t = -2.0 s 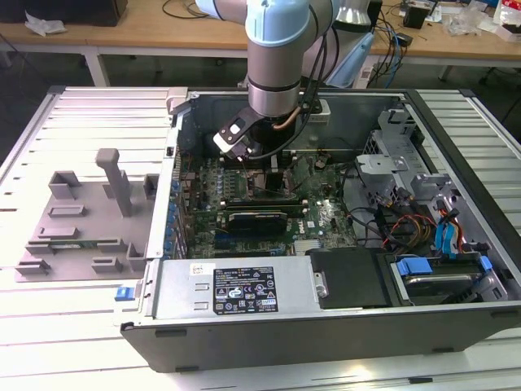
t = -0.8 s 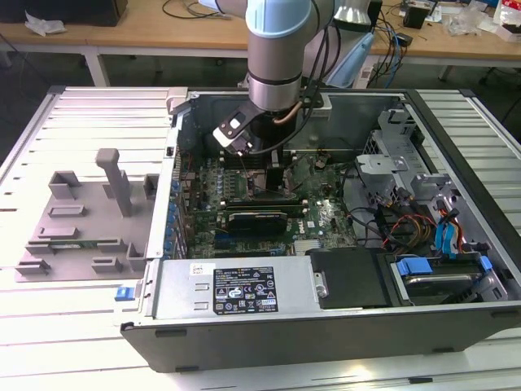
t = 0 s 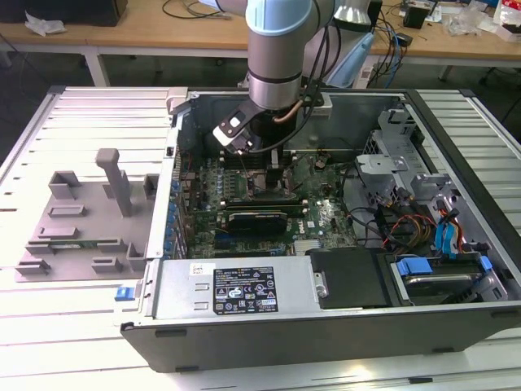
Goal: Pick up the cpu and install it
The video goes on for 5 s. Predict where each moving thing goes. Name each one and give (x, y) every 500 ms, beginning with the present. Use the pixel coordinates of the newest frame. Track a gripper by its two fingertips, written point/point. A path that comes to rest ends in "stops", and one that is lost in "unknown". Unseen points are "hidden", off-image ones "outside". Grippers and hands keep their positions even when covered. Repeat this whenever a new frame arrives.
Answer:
gripper: (272, 189)/(270, 174) (271, 181)/(271, 181) (268, 183)/(268, 183) (268, 183)/(268, 183) (268, 183)/(268, 183) (268, 183)/(268, 183) (269, 179)/(269, 179) (269, 170)/(269, 170) (270, 168)/(270, 168) (270, 165)/(270, 165) (270, 164)/(270, 163)

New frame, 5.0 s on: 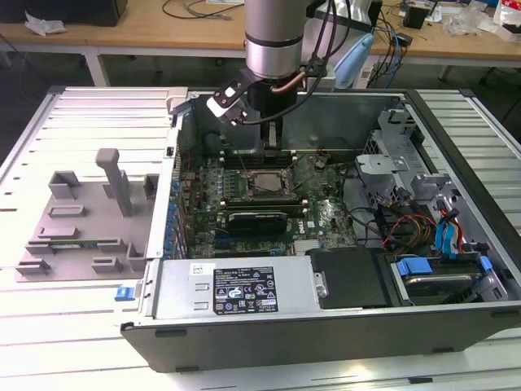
gripper: (270, 164)/(270, 163) (270, 163)/(270, 163) (270, 163)/(270, 163) (270, 163)/(270, 163) (271, 156)/(271, 156) (271, 154)/(271, 154) (276, 154)/(276, 154) (290, 154)/(290, 154) (305, 154)/(305, 153) (306, 153)/(306, 153) (316, 153)/(315, 153)

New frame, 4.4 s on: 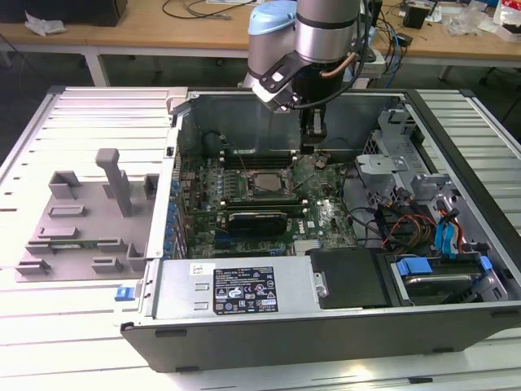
metal CPU socket retention frame: (300, 172) (300, 172) (300, 172) (300, 172) (300, 172) (300, 172) (300, 172) (298, 171) (295, 171) (289, 170) (281, 175)
gripper: (306, 153)/(306, 153) (313, 153)/(313, 153) (321, 153)/(321, 153) (323, 153)/(323, 153) (327, 154)/(327, 154) (324, 161)/(324, 161) (321, 165)/(321, 165) (320, 166)/(320, 166) (313, 166)/(313, 166) (301, 166)/(301, 166) (292, 167)/(292, 166)

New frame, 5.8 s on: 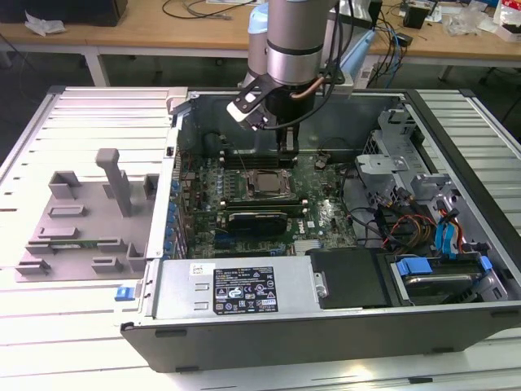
gripper: (284, 167)/(284, 167) (284, 167)/(284, 167) (284, 167)/(284, 167) (280, 167)/(280, 167) (274, 171)/(274, 170) stops

